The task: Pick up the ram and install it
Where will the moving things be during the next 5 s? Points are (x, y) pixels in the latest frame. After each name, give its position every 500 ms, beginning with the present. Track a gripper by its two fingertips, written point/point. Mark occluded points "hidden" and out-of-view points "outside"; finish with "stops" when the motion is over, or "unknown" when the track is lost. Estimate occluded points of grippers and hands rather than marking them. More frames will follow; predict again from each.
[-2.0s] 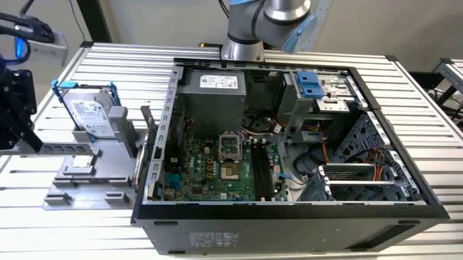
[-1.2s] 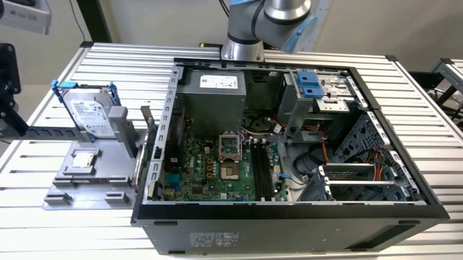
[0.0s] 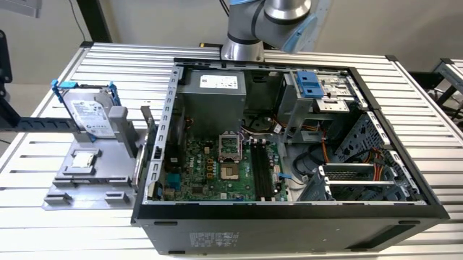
RAM stick: (22, 125) (22, 124) (22, 124) (25, 123) (32, 124) (39, 124) (45, 124) (50, 124) (56, 124) (61, 124) (68, 124)
gripper: (10, 121)/(10, 121) (10, 121)/(10, 121) (10, 120)/(10, 120) (15, 120)/(15, 120) (22, 120)/(22, 120) (28, 121)/(28, 121) (34, 121)/(34, 121) (40, 121)/(40, 121) (46, 121)/(46, 121) (51, 121)/(51, 121) (58, 121)/(58, 121)

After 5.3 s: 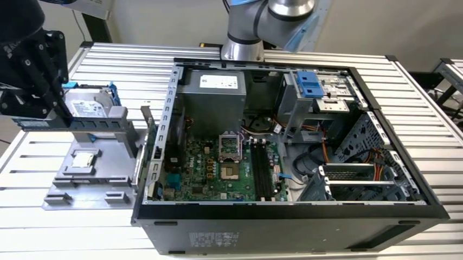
RAM stick: (72, 124) (77, 124) (82, 125) (88, 125) (93, 125) (99, 125) (106, 125) (114, 125) (122, 125) (131, 125) (141, 125)
gripper: (63, 121)/(63, 121) (69, 121)/(69, 121) (75, 121)/(75, 121) (79, 121)/(79, 121) (85, 121)/(85, 121) (91, 121)/(91, 121) (99, 122)/(99, 122) (107, 122)/(107, 122) (115, 122)/(115, 122) (124, 122)/(124, 122) (135, 122)/(135, 122)

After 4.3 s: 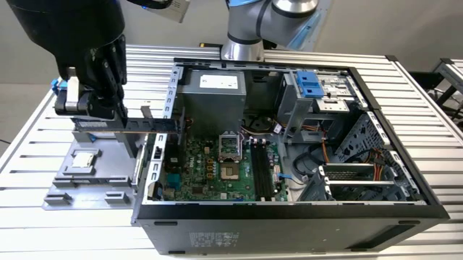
RAM stick: (127, 125) (137, 125) (149, 125) (162, 125) (175, 125) (188, 125) (199, 125) (213, 125) (225, 125) (236, 126) (244, 126)
gripper: (121, 122)/(121, 122) (130, 122)/(130, 122) (142, 122)/(142, 122) (155, 122)/(155, 122) (168, 123)/(168, 123) (181, 123)/(181, 123) (193, 123)/(193, 123) (205, 123)/(205, 123) (217, 123)/(217, 123) (227, 123)/(227, 123) (235, 123)/(235, 123)

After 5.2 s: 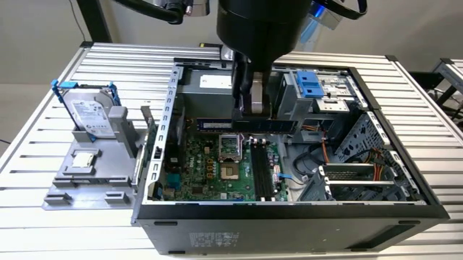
RAM stick: (247, 126) (254, 126) (260, 126) (265, 126) (271, 126) (277, 126) (283, 126) (285, 125) (283, 119) (283, 113) (285, 106)
gripper: (238, 124)/(238, 124) (245, 124)/(245, 124) (249, 124)/(249, 124) (255, 124)/(255, 124) (261, 124)/(261, 124) (271, 124)/(271, 124) (275, 124)/(275, 124) (275, 124)/(275, 124) (274, 118)/(274, 118) (274, 111)/(274, 111) (277, 104)/(277, 104)

